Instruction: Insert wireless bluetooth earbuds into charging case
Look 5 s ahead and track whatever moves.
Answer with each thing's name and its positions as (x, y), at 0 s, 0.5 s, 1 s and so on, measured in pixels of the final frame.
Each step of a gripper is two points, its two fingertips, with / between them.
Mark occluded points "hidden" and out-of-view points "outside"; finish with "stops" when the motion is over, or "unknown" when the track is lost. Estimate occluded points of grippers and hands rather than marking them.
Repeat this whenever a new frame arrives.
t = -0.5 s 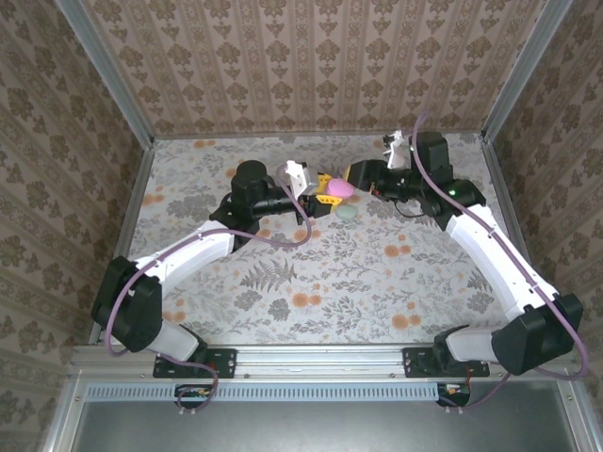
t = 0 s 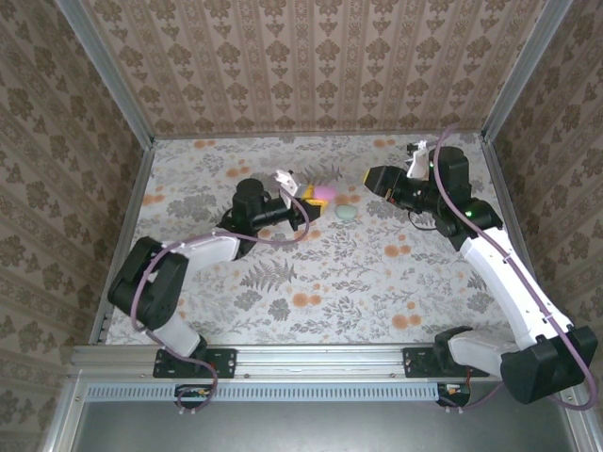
pink earbud charging case: (324, 193) (331, 210) (339, 227) (339, 234) stops
robot's left gripper: (322, 192)/(327, 200) (334, 223)/(339, 229) (338, 229)/(343, 235) (336, 232)/(341, 239) (333, 232)/(340, 241) (327, 231)/(337, 244) (306, 222)/(320, 236) (247, 182)/(280, 193) (199, 190)/(233, 191) (193, 191)/(227, 192) (184, 192)/(218, 193)
robot's right gripper: (364, 176)/(375, 182) (368, 177)/(380, 184) (371, 181)/(382, 188) (370, 181)/(381, 188) (371, 180)/(382, 187) (373, 180)/(385, 188) (405, 193)/(432, 200) (409, 218)/(438, 220) (400, 214)/(428, 212) (401, 211)/(433, 210) (401, 211)/(433, 210)

